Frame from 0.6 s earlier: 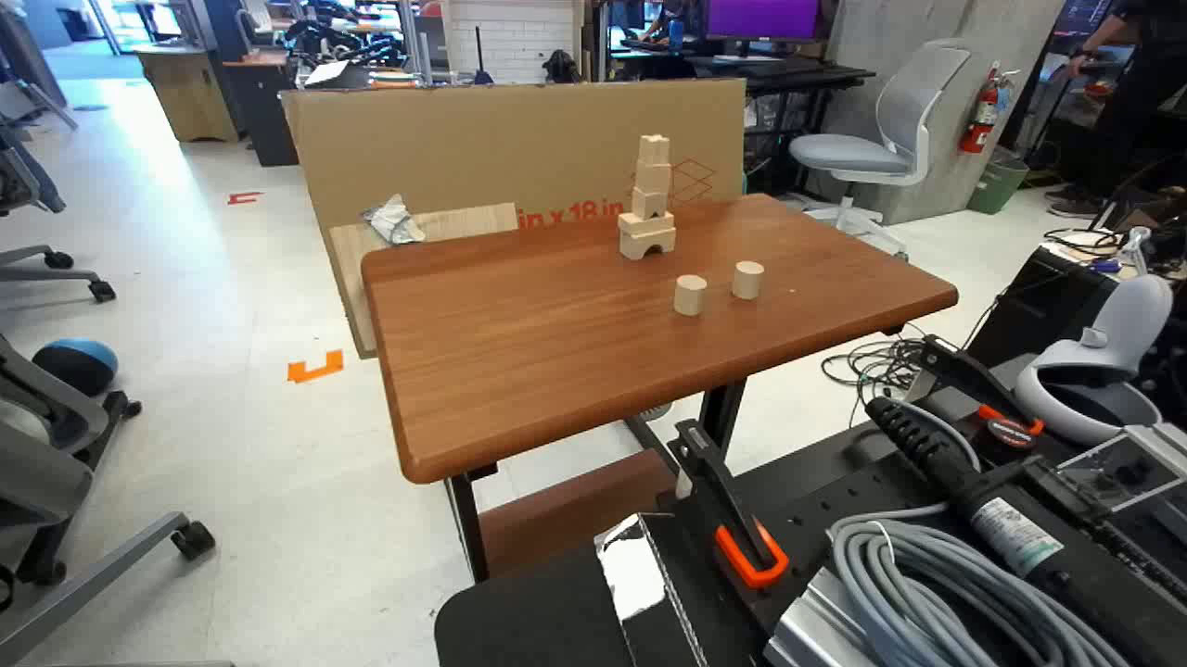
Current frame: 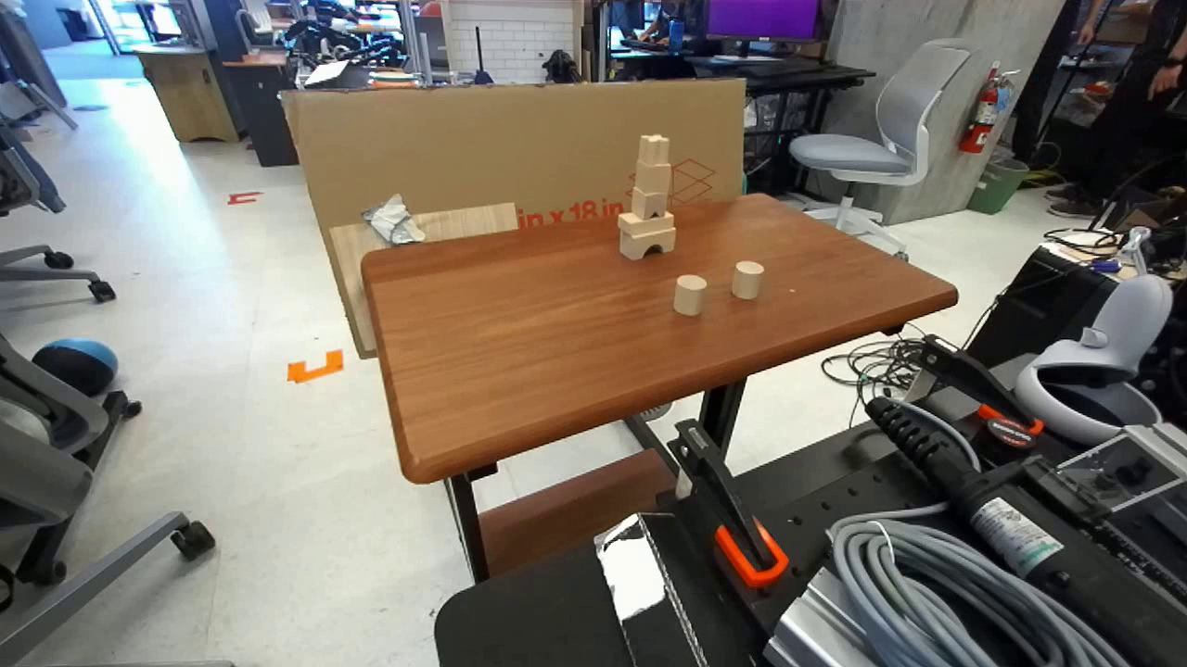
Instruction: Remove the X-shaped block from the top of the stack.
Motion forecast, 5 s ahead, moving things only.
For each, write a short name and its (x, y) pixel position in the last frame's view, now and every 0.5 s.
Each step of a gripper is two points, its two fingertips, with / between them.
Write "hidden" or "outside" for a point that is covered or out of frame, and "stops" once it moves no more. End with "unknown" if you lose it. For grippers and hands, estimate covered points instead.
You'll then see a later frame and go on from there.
black robot gripper: outside outside outside outside outside outside (620, 44)/(706, 48) (621, 85)/(704, 89) (623, 116)/(699, 120) (632, 137)/(688, 139) (649, 140)/(675, 140)

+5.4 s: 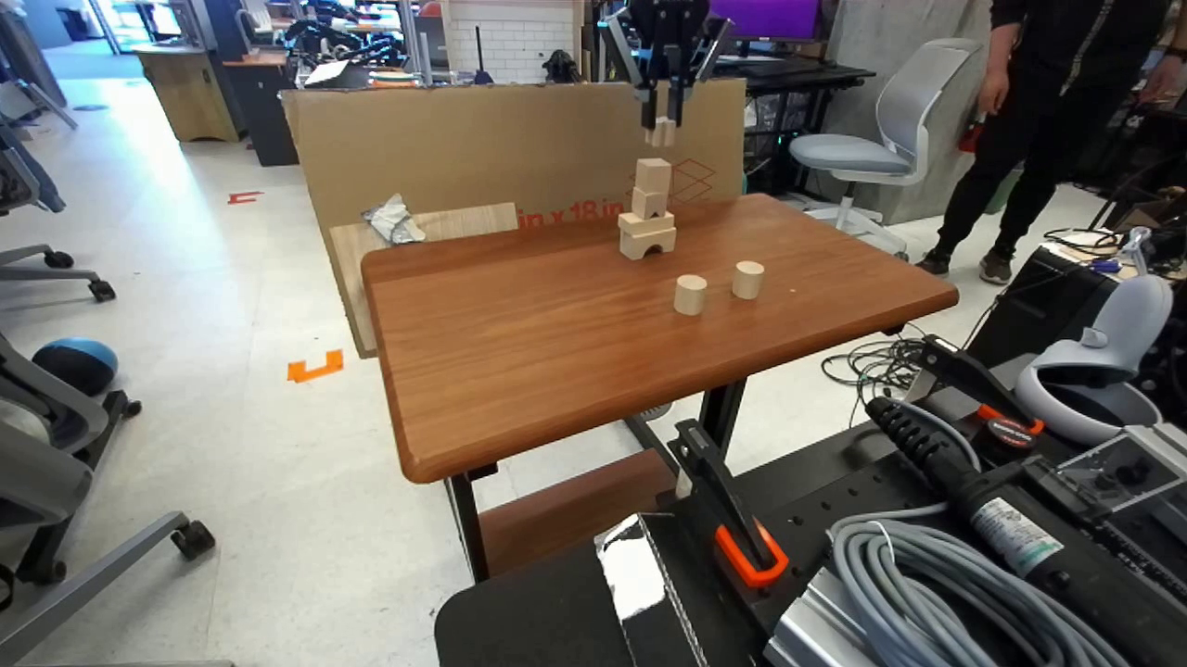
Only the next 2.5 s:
X-shaped wooden block: (660, 132) (726, 119) (753, 170) (746, 207) (739, 222) (738, 222)
black robot gripper: (647, 128)/(673, 126) (713, 116)/(739, 114) (744, 167)/(766, 166) (735, 203)/(760, 203) (698, 163)/(750, 163) (668, 107)/(746, 107)

